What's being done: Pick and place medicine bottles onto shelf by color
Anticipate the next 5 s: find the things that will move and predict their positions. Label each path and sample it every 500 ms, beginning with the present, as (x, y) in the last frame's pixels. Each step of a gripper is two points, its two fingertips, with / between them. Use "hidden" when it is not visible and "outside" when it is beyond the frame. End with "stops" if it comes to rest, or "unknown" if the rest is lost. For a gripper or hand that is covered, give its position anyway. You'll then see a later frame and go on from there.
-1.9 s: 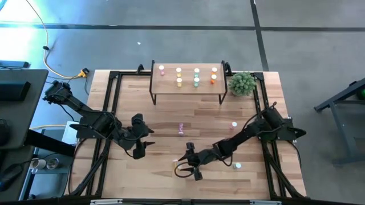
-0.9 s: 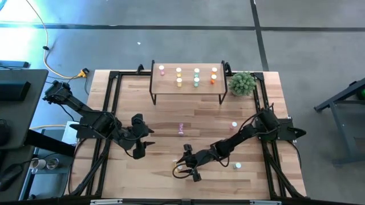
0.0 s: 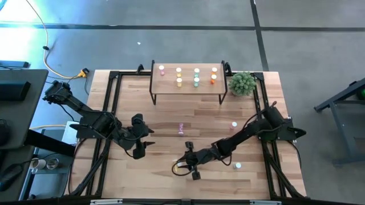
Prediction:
orange medicine bottle: (181, 165) (182, 145) (200, 107) (227, 79) (220, 85) (215, 88) stops
robot's left gripper: (154, 133)/(155, 142) (155, 129)/(156, 139) (155, 119)/(158, 129) (157, 109)/(160, 118) (162, 100)/(166, 109) (165, 92)/(169, 101) stops
robot's right gripper: (178, 167)/(177, 162) (179, 145)/(179, 140) (196, 106)/(198, 101) (222, 78)/(225, 74) (216, 84)/(218, 81) (211, 88)/(213, 85) (211, 88)/(213, 85) (210, 87)/(213, 84) (210, 87)/(213, 84) (210, 87)/(214, 83) (209, 85)/(213, 81)

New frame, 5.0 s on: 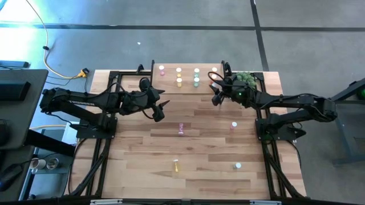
robot's left gripper: (165, 91)/(169, 100) (165, 92)/(169, 100) (165, 92)/(169, 100) (167, 96)/(171, 105) (168, 102)/(171, 112) (168, 109)/(171, 118) stops
robot's right gripper: (209, 85)/(213, 81) (209, 86)/(212, 81) (209, 103)/(211, 97) (214, 129)/(214, 124) (220, 153)/(221, 149) (227, 179)/(227, 176) (237, 201)/(237, 196) (237, 192)/(240, 188) (238, 179)/(242, 175) (239, 174)/(243, 170) (236, 167)/(241, 161)

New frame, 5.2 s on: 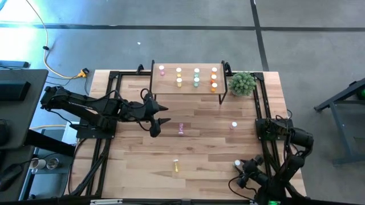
green medicine bottle: (236, 164) (236, 164) (237, 163) (237, 163) (226, 161) (217, 154) (205, 143) (189, 128) (185, 121) (184, 118) (183, 117)
robot's left gripper: (168, 110)/(171, 119) (168, 109)/(171, 119) (168, 109)/(171, 119) (168, 109)/(171, 119) (169, 111)/(170, 121) (170, 119)/(169, 129) (171, 119)/(169, 129) (172, 118)/(171, 129) (178, 114)/(178, 125) (180, 111)/(180, 121) (184, 112)/(183, 123)
robot's right gripper: (235, 166)/(240, 160) (231, 163)/(236, 157) (232, 163)/(237, 157) (233, 163)/(235, 160) (221, 160)/(224, 158) (212, 153)/(214, 151) (202, 144)/(203, 141) (186, 132)/(187, 128) (181, 125)/(181, 121) (180, 123)/(180, 119) (178, 121)/(178, 118)

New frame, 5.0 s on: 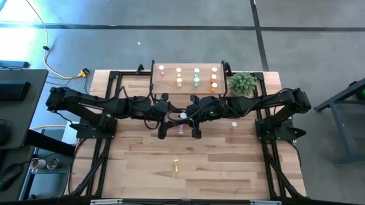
green medicine bottle: (183, 117) (183, 117) (183, 117) (182, 117) (182, 116) (182, 112) (181, 105) (181, 100) (182, 97) stops
robot's left gripper: (184, 112)/(183, 123) (185, 113)/(185, 122) (185, 113)/(185, 120) (184, 113)/(185, 120) (184, 114)/(184, 118) (184, 112)/(184, 116) (181, 102)/(182, 105) (180, 92)/(181, 96) (182, 97)/(183, 101) stops
robot's right gripper: (178, 121)/(178, 118) (179, 122)/(179, 118) (178, 122)/(178, 118) (178, 122)/(178, 118) (178, 122)/(178, 118) (179, 121)/(180, 114) (188, 107)/(190, 99) (186, 95)/(187, 86) (183, 99)/(182, 90) stops

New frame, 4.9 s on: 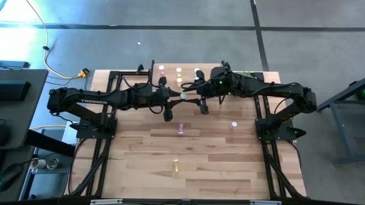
green medicine bottle: (183, 97) (184, 97) (184, 97) (184, 96) (184, 96) (184, 96) (184, 96) (184, 95) (186, 91) (192, 78) (202, 56)
robot's left gripper: (184, 95)/(185, 99) (185, 95)/(185, 99) (185, 95)/(185, 99) (185, 95)/(185, 99) (185, 95)/(185, 99) (185, 95)/(185, 99) (184, 93)/(185, 98) (184, 92)/(185, 99) (181, 88)/(184, 98) (179, 84)/(183, 94) (175, 79)/(179, 89)
robot's right gripper: (184, 100)/(183, 91) (184, 99)/(183, 90) (184, 98)/(183, 92) (184, 98)/(183, 93) (182, 99)/(182, 91) (181, 100)/(181, 93) (181, 99)/(181, 94) (181, 97)/(182, 93) (182, 93)/(183, 89) (189, 79)/(191, 74) (199, 57)/(201, 53)

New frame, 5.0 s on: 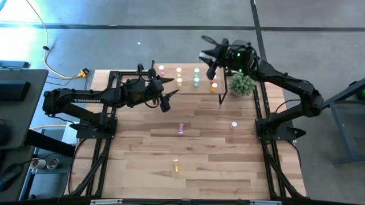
green medicine bottle: (202, 56) (202, 53) (201, 50) (199, 57) (197, 62) (196, 64) stops
robot's left gripper: (175, 79)/(179, 89) (166, 62)/(171, 70) (162, 64)/(168, 70) (162, 67)/(167, 74) stops
robot's right gripper: (199, 57)/(201, 53) (202, 43)/(204, 40) (199, 46)/(201, 43) (195, 58)/(197, 55) (195, 62)/(197, 60) (193, 65)/(195, 62) (193, 65)/(195, 62) (193, 65)/(195, 62) (193, 65)/(195, 62) (194, 64)/(197, 60) (196, 62)/(199, 58)

